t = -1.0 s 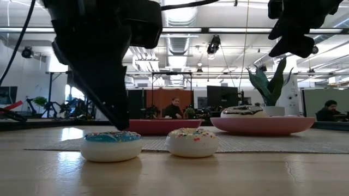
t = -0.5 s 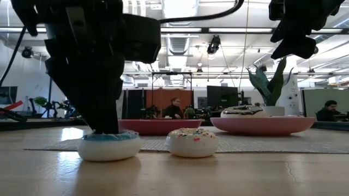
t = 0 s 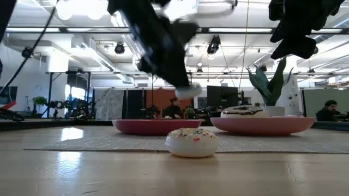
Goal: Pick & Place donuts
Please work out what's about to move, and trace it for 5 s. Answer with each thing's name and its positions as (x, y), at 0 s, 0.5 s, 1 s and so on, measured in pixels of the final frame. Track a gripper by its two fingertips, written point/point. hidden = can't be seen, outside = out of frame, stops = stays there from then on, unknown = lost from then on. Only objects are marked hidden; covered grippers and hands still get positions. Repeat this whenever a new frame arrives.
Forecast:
white donut with sprinkles: (192, 143) (192, 143) (192, 143) (192, 143) (192, 142) (187, 135) hidden hidden hidden hidden hidden
robot's left gripper: (187, 92)/(187, 92) (179, 119)/(181, 119) (177, 103)/(182, 102) (174, 93)/(173, 88) (188, 126)/(191, 123) (196, 146)/(197, 146) (175, 83)/(175, 83) (163, 118)/(164, 118) (154, 75)/(158, 72) (125, 72)/(129, 61) (133, 36)/(134, 22)
robot's right gripper: (272, 44)/(272, 57) (271, 44)/(272, 57) (271, 44)/(272, 57) (272, 45)/(272, 58) (273, 46)/(273, 58) (276, 48)/(276, 61) (276, 48)/(276, 60) (275, 48)/(275, 60) (275, 48)/(275, 60) (283, 68)/(283, 76) (268, 12)/(265, 28)

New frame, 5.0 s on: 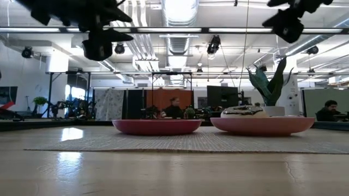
robot's left gripper: (133, 36)/(134, 22) (117, 32)/(113, 20) (105, 63)/(101, 52) (84, 70)/(79, 59) (77, 42)/(67, 31) (77, 43)/(67, 36) (78, 46)/(68, 38) stops
robot's right gripper: (268, 12)/(265, 28) outside/(273, 5) (282, 34)/(275, 47) (281, 55)/(275, 66) (281, 54)/(275, 66) (281, 55)/(275, 66) (281, 55)/(275, 67) (282, 52)/(275, 63) (302, 28)/(287, 37) (301, 33)/(286, 41) (301, 33)/(286, 41)

